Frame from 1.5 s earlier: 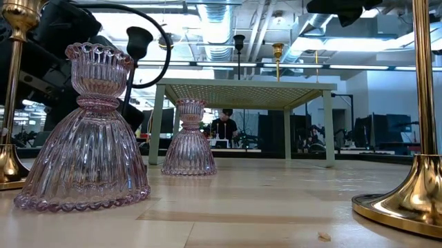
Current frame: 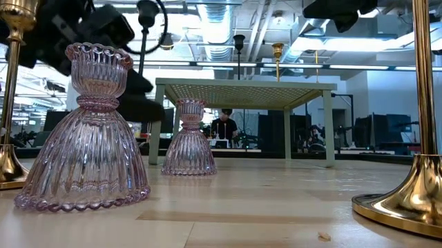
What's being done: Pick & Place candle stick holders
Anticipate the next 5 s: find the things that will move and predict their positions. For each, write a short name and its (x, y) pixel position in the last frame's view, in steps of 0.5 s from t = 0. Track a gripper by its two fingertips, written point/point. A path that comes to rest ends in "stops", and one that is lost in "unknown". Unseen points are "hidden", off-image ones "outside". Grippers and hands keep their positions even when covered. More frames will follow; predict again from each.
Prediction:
black metal candlestick holder: (142, 62) (157, 47) (171, 32) (180, 23) (180, 23) (183, 22) (184, 18) (183, 18) (178, 31) (164, 50) (162, 34)
robot's left gripper: (153, 92)/(152, 91) (177, 51)/(177, 50) (194, 51)/(193, 50) (195, 55)/(194, 54) (195, 55)/(195, 54) (199, 55)/(199, 54) (201, 49)/(201, 48) (201, 50)/(201, 48) (201, 48)/(201, 46) (200, 47)/(200, 47) (196, 22)/(196, 22)
robot's right gripper: (305, 15)/(305, 15) (259, 28)/(259, 28) (211, 12)/(211, 15) (180, 4)/(183, 17) outside/(182, 7) outside/(182, 5) outside/(182, 4) (182, 2)/(182, 2) (182, 8)/(182, 8) (183, 10)/(183, 10) (209, 39)/(209, 39)

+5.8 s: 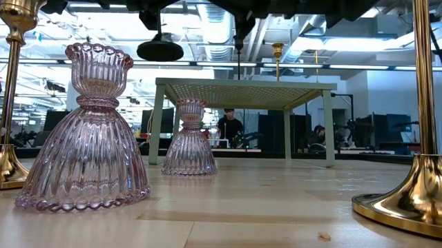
black metal candlestick holder: (159, 8) (175, 17) (196, 28) (214, 34) (237, 46) (243, 49) stops
robot's left gripper: outside outside (225, 12)/(225, 12) (248, 23)/(248, 23) (263, 38)/(263, 38) (268, 49)/(269, 48) (268, 45)/(268, 45) (266, 49)/(269, 46) (264, 56)/(270, 50) (262, 60)/(270, 53) (242, 54)/(248, 45)
robot's right gripper: outside (202, 5)/(202, 5) (246, 11)/(246, 11) (292, 13)/(292, 13) (334, 12)/(334, 12) (341, 17)/(341, 17) (341, 17)/(341, 17) (341, 17)/(341, 17) (341, 17)/(341, 17) (341, 19)/(341, 19) (342, 21)/(342, 21)

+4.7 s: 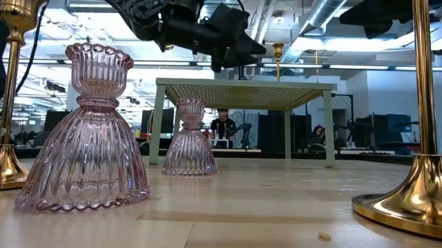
robot's left gripper: (257, 62)/(264, 55) (228, 54)/(233, 45) (210, 41)/(210, 29) (194, 4)/outside outside (97, 33)/(97, 33) (85, 30)/(84, 29) (85, 33)/(84, 32) stops
robot's right gripper: (342, 20)/(342, 20) (342, 21)/(342, 21) (344, 20)/(344, 20) (343, 14)/(343, 14) (351, 8)/(351, 8) (356, 11)/(356, 11) (358, 18)/(358, 18) (413, 4)/(413, 4) outside outside outside/(428, 49)

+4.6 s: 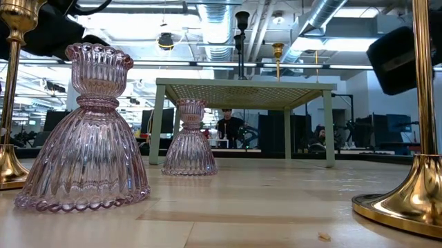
gold metal candlestick holder: (425, 90) (425, 90) (425, 90) (430, 89) (441, 100) (366, 19) (340, 28) (314, 38) (287, 47) (286, 50) (285, 51)
robot's right gripper: outside outside/(410, 70) outside/(381, 45) outside/(400, 8) outside outside outside (279, 31)/(280, 32) (280, 44)/(280, 44) (279, 49)/(279, 49) (278, 54)/(278, 54)

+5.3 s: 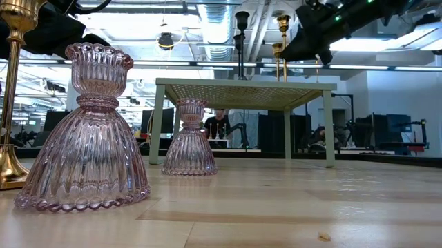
gold metal candlestick holder: (11, 93) (11, 93) (11, 93) (11, 93) (11, 93) (11, 93) (11, 93) (11, 93) (11, 93) (26, 93) (69, 85)
robot's left gripper: (87, 32)/(85, 31) (87, 32)/(85, 31) (67, 29)/(66, 28) (54, 70)/(53, 69) (19, 93)/(18, 93) (52, 113)/(35, 108) (18, 125)/outside (32, 123)/outside (36, 120)/outside (30, 133)/(13, 130) (80, 100)/(77, 99)
robot's right gripper: (279, 57)/(282, 60) (305, 34)/(305, 43) outside/(347, 2) (340, 20)/(340, 21) (313, 42)/(313, 42) (310, 41)/(310, 41) stops

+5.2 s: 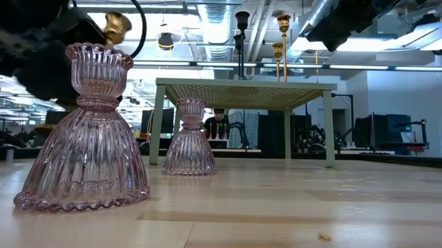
gold metal candlestick holder: (91, 80) (140, 23) (189, 10) (267, 17) (271, 27) (275, 23) (274, 24) (274, 25) (276, 30) (280, 38) (284, 47)
robot's left gripper: (105, 106)/(103, 105) (144, 50)/(143, 49) (205, 27)/(205, 26) (278, 32)/(278, 32) (281, 44)/(282, 44) (287, 37)/(287, 37) (286, 40)/(286, 39) (285, 41)/(285, 41) (285, 42)/(285, 41) (274, 38)/(276, 35) (244, 7)/(244, 5)
robot's right gripper: (309, 40)/(309, 40) (310, 42)/(310, 42) (334, 43)/(334, 43) (345, 15)/(345, 15) (341, 15)/(341, 15) (305, 15)/(305, 15) (281, 14)/(279, 18) (269, 11)/(264, 24) (265, 11)/(265, 12) (276, 15)/(276, 16) (281, 42)/(281, 42)

